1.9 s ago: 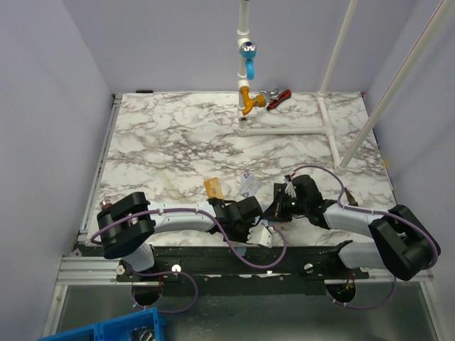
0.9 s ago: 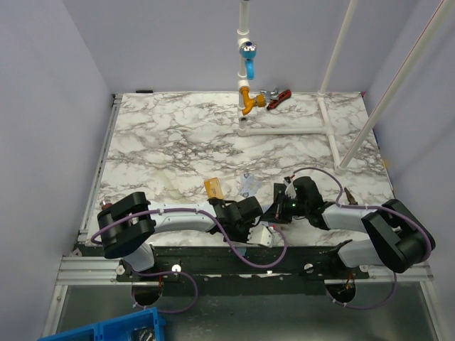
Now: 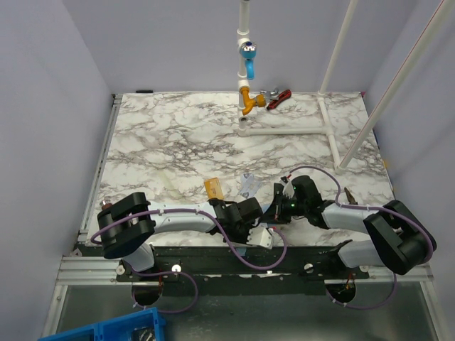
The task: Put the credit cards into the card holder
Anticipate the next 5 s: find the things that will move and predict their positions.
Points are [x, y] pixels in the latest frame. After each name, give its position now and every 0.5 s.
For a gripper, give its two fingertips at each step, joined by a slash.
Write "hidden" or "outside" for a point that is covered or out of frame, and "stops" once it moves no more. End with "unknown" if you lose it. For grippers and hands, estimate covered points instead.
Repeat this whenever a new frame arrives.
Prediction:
robot's left gripper: [238, 237]/[238, 238] [237, 237]/[237, 237] [239, 226]/[238, 229] [236, 219]/[235, 221] [231, 223]/[230, 224] stops
robot's right gripper: [259, 220]/[259, 220] [258, 221]/[258, 221] [258, 221]/[258, 221] [258, 219]/[258, 219] [257, 216]/[257, 216] [257, 219]/[257, 219] [256, 220]/[256, 220] [255, 221]/[255, 221] [253, 221]/[254, 221] [256, 215]/[265, 217] [248, 221]/[257, 223]

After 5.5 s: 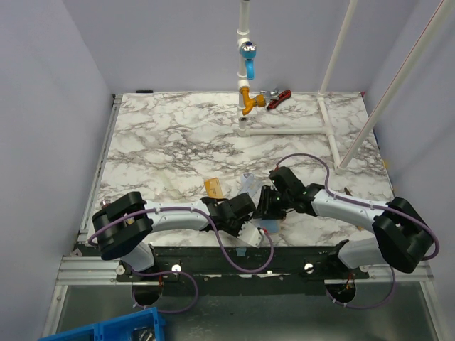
robot's left gripper: [232, 221]/[232, 221] [232, 220]/[232, 221] [232, 220]/[232, 221] [232, 220]/[231, 220] [243, 198]/[243, 199] [266, 191]/[266, 191] [274, 193]/[274, 193] stops
robot's right gripper: [254, 216]/[261, 218] [262, 218]/[262, 218] [254, 219]/[254, 219] [254, 218]/[257, 219] [277, 184]/[289, 189] [293, 189]/[299, 193] [300, 195]/[301, 196] [302, 197]/[302, 197] [300, 195]/[300, 195] [298, 196]/[300, 197] [297, 199]/[298, 200]

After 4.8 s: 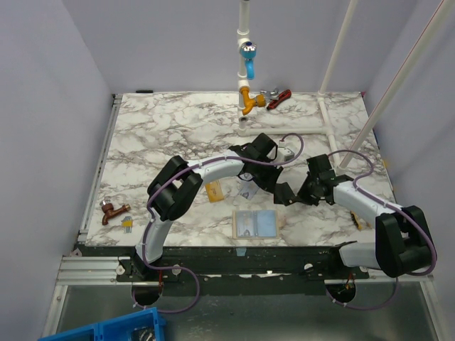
robot's left gripper: [272, 190]/[274, 192] [272, 190]/[276, 193] [269, 190]/[280, 195] [273, 188]/[284, 191] [276, 190]/[284, 192] [280, 189]/[287, 190] [266, 179]/[276, 182] [270, 178]/[279, 181] [272, 183]/[281, 186] [271, 184]/[280, 187] [277, 181]/[285, 182]

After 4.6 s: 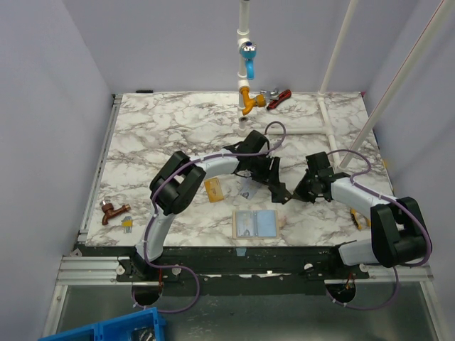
black credit card: [281, 193] [282, 192] [282, 190] [279, 193] [275, 193] [271, 194] [269, 192] [270, 185] [273, 184] [273, 177] [273, 174]
robot's left gripper: [271, 185]/[280, 187] [280, 181]/[287, 182] [282, 186]/[287, 188] [282, 188]/[283, 188] [284, 182]/[284, 183] [273, 185]/[273, 186] [267, 189]/[267, 189] [272, 178]/[272, 179] [275, 166]/[276, 175] [257, 167]/[260, 172] [265, 163]/[266, 165]
robot's right gripper: [293, 197]/[293, 197] [294, 197]/[294, 197] [293, 196]/[293, 196] [295, 198]/[295, 198] [295, 173]/[300, 176] [279, 174]/[284, 174] [274, 181]/[275, 178] [273, 182]/[273, 181] [275, 182]/[275, 182] [277, 174]/[277, 174] [274, 172]/[274, 172]

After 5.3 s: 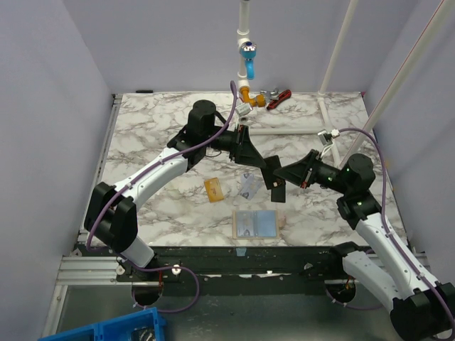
black credit card: [272, 173] [272, 169] [269, 170] [266, 173] [263, 177] [263, 180] [263, 179] [264, 179] [267, 186] [270, 191] [269, 192]
black credit card: hidden hidden [267, 170] [268, 170] [271, 169] [272, 168] [272, 168] [272, 168] [274, 176] [277, 183] [275, 189]
robot's left gripper: [266, 163]/[267, 164] [265, 164]/[266, 165] [266, 164]/[267, 165] [269, 163]/[269, 164] [274, 161]/[275, 162] [265, 164]/[266, 168] [260, 168]/[261, 169] [257, 170]/[258, 170] [261, 180]/[261, 180] [264, 184]/[265, 184] [264, 183]/[264, 183]
robot's right gripper: [275, 170]/[275, 170] [275, 166]/[275, 166] [272, 168]/[272, 168] [268, 172]/[268, 172] [264, 175]/[264, 175] [269, 174]/[269, 174] [269, 174]/[269, 174] [267, 176]/[267, 176] [270, 186]/[270, 186] [274, 190]/[274, 190] [277, 197]/[282, 201]

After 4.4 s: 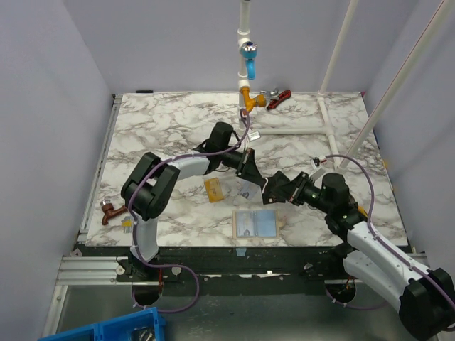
black credit card: [271, 190] [269, 191] [267, 194] [264, 197] [261, 200] [260, 201] [262, 199] [262, 196] [271, 210] [279, 222] [280, 225]
black credit card: [277, 182] [276, 188] hidden hidden hidden hidden [274, 190] stops
robot's left gripper: [264, 182]/[264, 182] [264, 185]/[264, 185] [263, 183]/[263, 183] [259, 187]/[260, 187] [256, 192]/[256, 192] [255, 194]/[255, 194] [258, 187]/[258, 187] [258, 184]/[258, 184] [244, 186]/[247, 192] [241, 214]/[244, 224] [242, 213]/[244, 222]
robot's right gripper: [273, 189]/[273, 189] [275, 195]/[279, 198] [282, 196]/[288, 201] [272, 191]/[277, 193] [265, 197]/[268, 198] [262, 196]/[262, 196] [261, 197]/[261, 197] [259, 197]/[259, 197] [268, 210]/[268, 210] [279, 224]/[279, 224] [279, 227]/[279, 227]

